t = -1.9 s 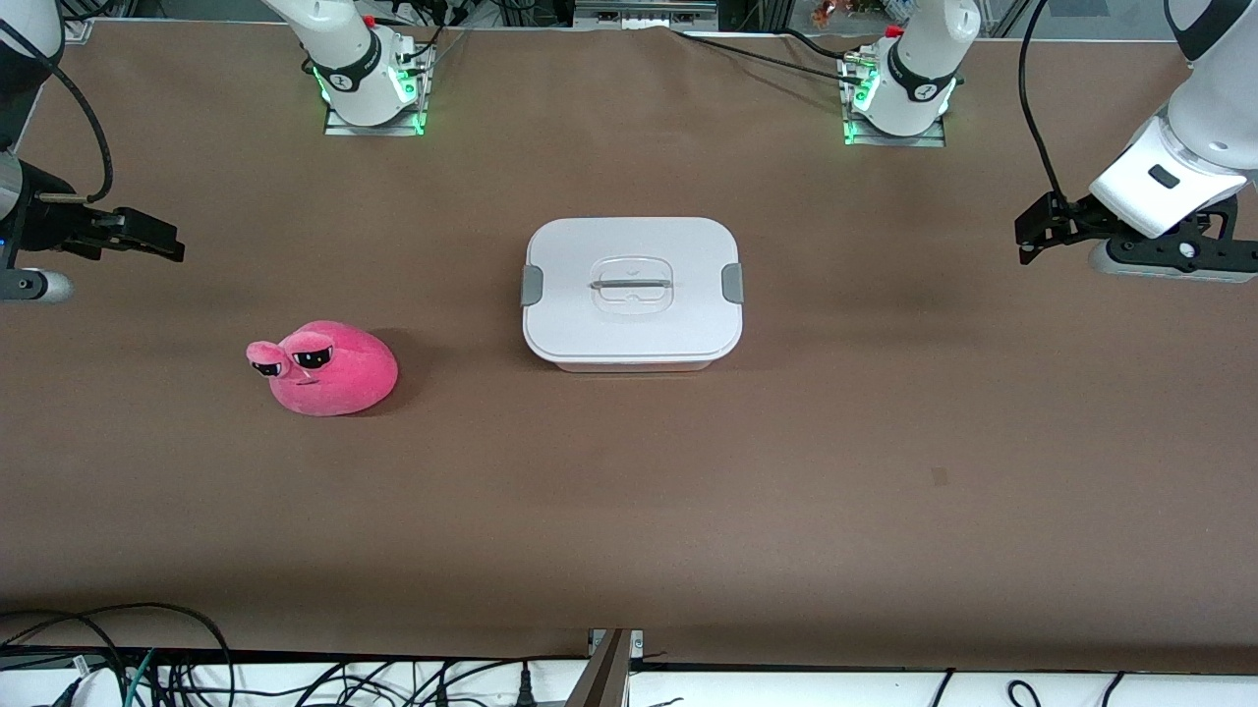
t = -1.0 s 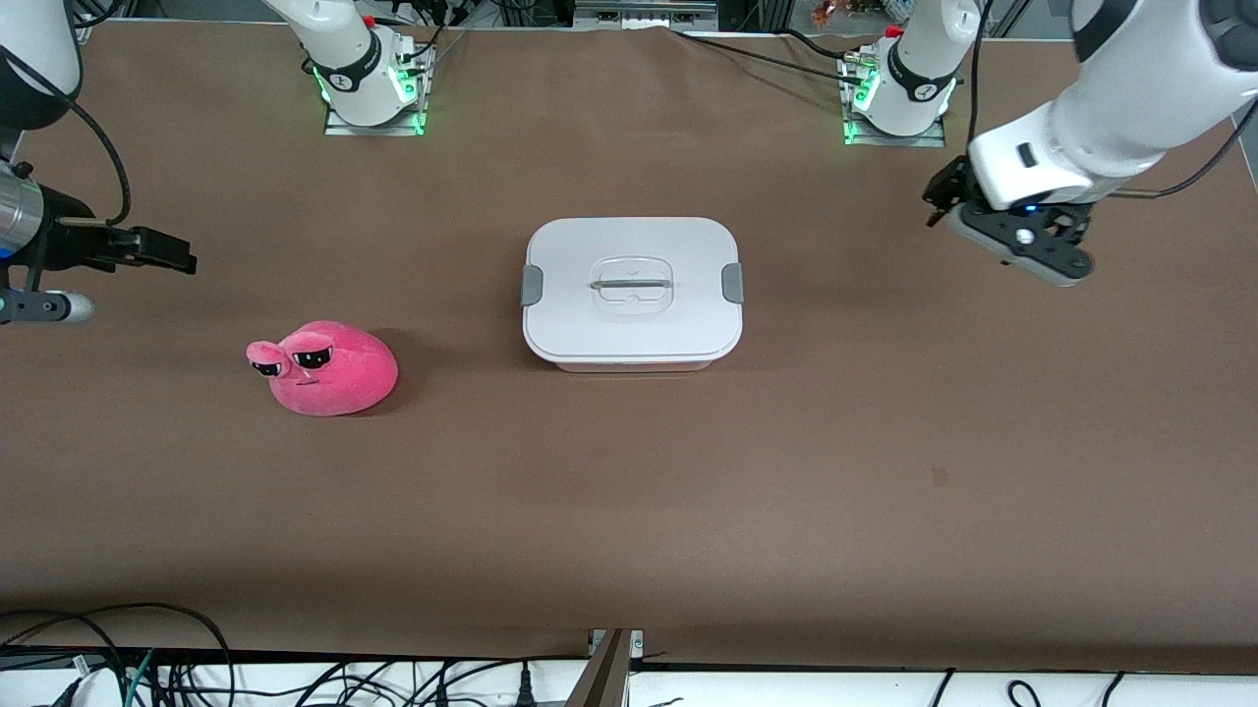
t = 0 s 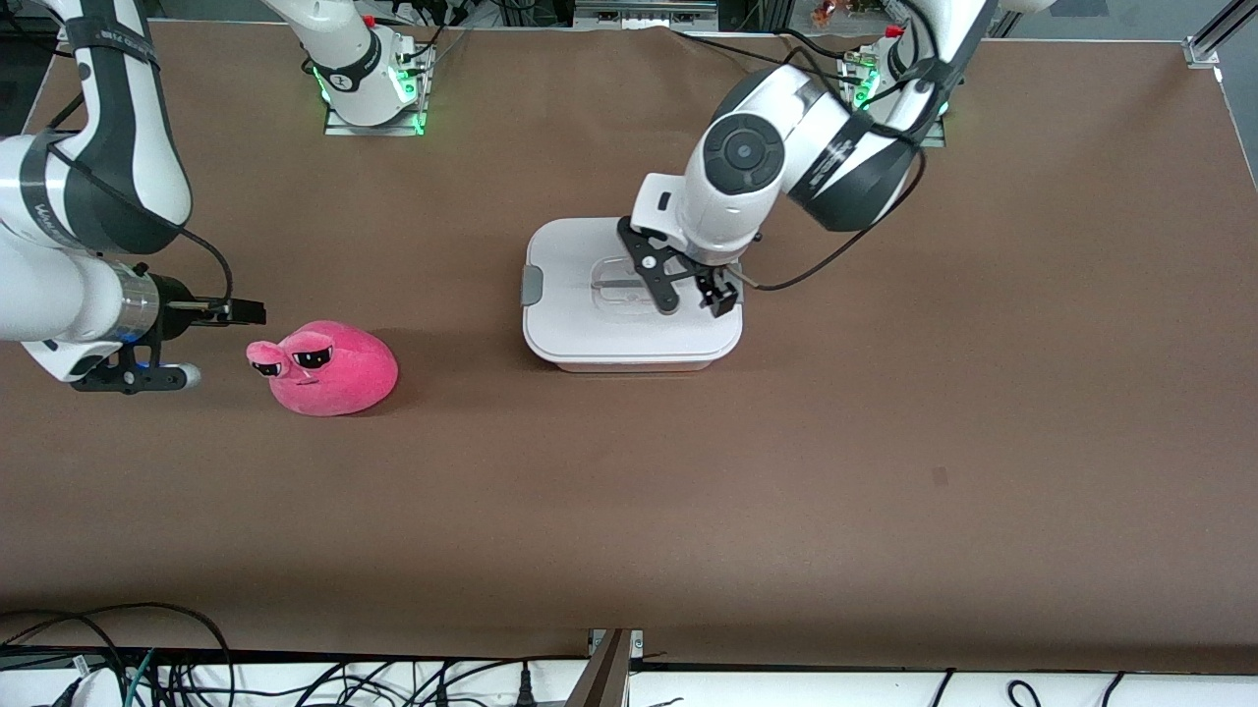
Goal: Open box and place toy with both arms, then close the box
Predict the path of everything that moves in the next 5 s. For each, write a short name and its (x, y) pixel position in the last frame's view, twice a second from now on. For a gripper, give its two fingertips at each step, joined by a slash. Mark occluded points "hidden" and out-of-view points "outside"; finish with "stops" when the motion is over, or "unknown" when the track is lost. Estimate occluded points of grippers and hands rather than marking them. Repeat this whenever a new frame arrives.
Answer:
white box lid with grey clips: (631, 289) (631, 289) (631, 289) (632, 285) (669, 271) (816, 296) (929, 327) (952, 341) (944, 348) stops
pink plush toy: (326, 367) (326, 367) (326, 367) (326, 371) (326, 375) (325, 375) (323, 372) (361, 346) (415, 310) (459, 285) (487, 271)
robot's left gripper: (678, 248)/(706, 301) (639, 260)/(652, 314) (635, 272)/(639, 294) (635, 278)/(636, 282) (661, 242)/(661, 247) (824, 289)/(826, 293) (931, 321)/(932, 326) (993, 348)/(993, 353) (966, 355)/(965, 359) (957, 351)/(956, 355) (954, 351)/(954, 355)
robot's right gripper: (196, 317)/(260, 317) (233, 327)/(293, 326) (256, 331)/(314, 328) (261, 341)/(318, 338) (267, 355)/(320, 352) (290, 357)/(304, 356) (294, 358)/(297, 358) (289, 339)/(292, 339) (368, 299)/(371, 298) (424, 257)/(426, 255) (484, 230)/(486, 228)

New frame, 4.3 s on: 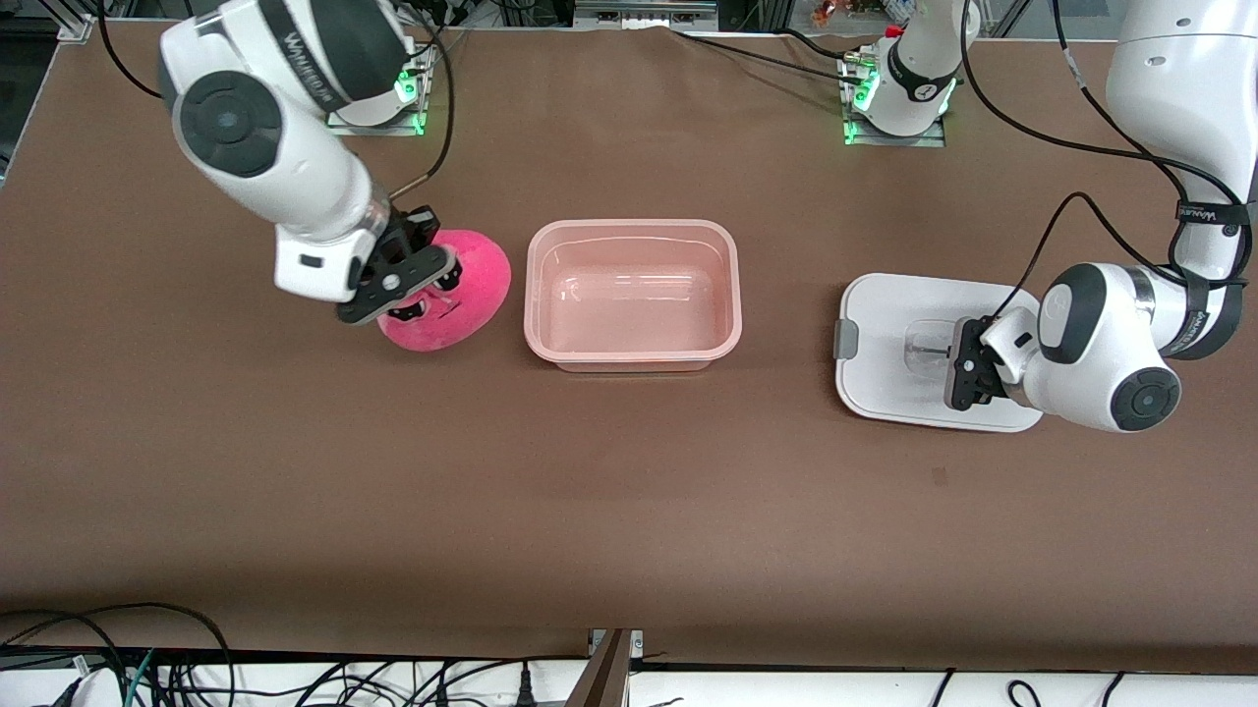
white box lid with grey clips: (940, 352) (940, 352) (940, 352) (940, 352) (940, 352) (940, 352) (943, 351) (917, 340) (800, 305) (683, 271) (632, 268)
pink plush toy: (444, 291) (476, 278) (485, 263) (495, 260) (515, 259) (566, 276) (608, 300) stops
robot's left gripper: (954, 351)/(954, 356) (956, 351)/(956, 355) (953, 351)/(953, 355) (953, 351)/(953, 355) (954, 351)/(953, 355) (954, 351)/(953, 355) (954, 351)/(953, 355) (957, 335)/(957, 339) (863, 297)/(862, 302) (688, 256)/(688, 261) (638, 255)/(638, 259)
robot's right gripper: (408, 269)/(410, 267) (455, 243)/(457, 241) (483, 227)/(485, 224) (489, 232)/(490, 230) (523, 237)/(524, 235) (565, 235)/(571, 225) (527, 206)/(569, 166) (335, 288)/(410, 254) (177, 351)/(258, 335) (194, 366)/(263, 371) (119, 289)/(192, 303)

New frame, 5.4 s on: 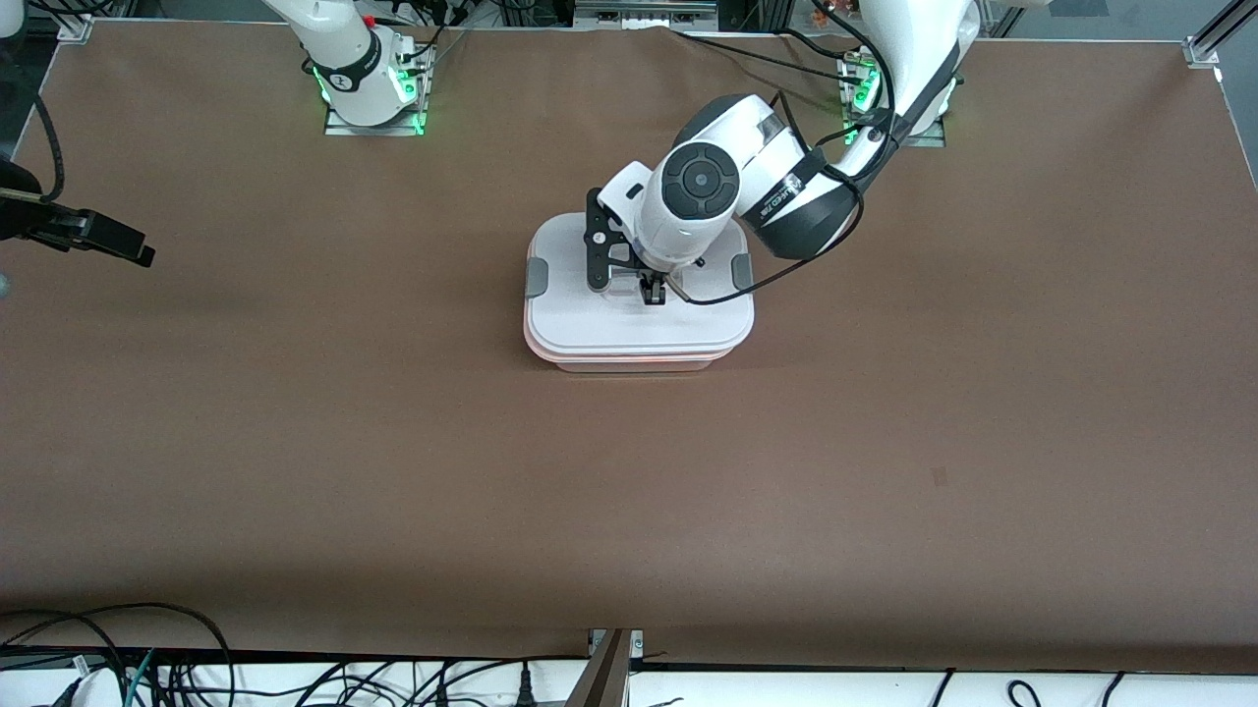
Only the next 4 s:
robot's left gripper: (645, 269)/(645, 274) (638, 278)/(638, 282) (635, 275)/(635, 280) (636, 276)/(636, 280) (636, 277)/(637, 281) (637, 277)/(637, 282) (639, 264)/(641, 298) (741, 256)/(761, 316) (847, 285)/(905, 326)
robot's right gripper: (73, 245)/(148, 259) (80, 250)/(154, 262) (87, 259)/(161, 272) (93, 260)/(165, 272) stops

